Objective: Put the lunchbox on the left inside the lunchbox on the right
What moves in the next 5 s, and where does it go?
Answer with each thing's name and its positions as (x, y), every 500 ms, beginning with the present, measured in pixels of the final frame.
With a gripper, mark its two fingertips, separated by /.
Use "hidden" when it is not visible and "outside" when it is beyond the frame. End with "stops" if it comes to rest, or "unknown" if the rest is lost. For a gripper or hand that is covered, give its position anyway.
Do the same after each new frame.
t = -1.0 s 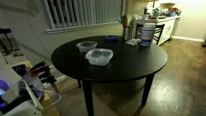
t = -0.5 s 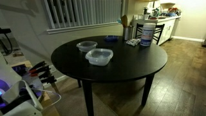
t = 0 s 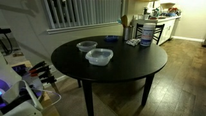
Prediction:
clear plastic lunchbox: (87, 46) (87, 46) (87, 46) (87, 46) (87, 46) (87, 46) (87, 46) (87, 46) (86, 44) (85, 41) (86, 40)
black robot gripper: outside outside (79, 23)/(85, 25) (85, 28)/(91, 31) (87, 33)/(93, 35) (89, 38)/(96, 40) (92, 42)/(96, 43) (94, 46)/(96, 47) (93, 43)/(94, 44) (91, 40)/(92, 41) (93, 39)/(94, 39)

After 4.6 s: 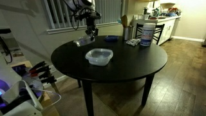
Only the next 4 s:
clear plastic lunchbox: (84, 41) (86, 40) (88, 39) (93, 41) (98, 43) (101, 45) (101, 47) (100, 51) (100, 53)
black robot gripper: (91, 40)/(92, 40) (94, 38)/(95, 39) (97, 37)/(98, 37) (101, 38)/(103, 38) (106, 40)/(107, 40) (109, 41)/(110, 41) (109, 42)/(112, 41) (106, 43)/(114, 40) (104, 43)/(115, 38)

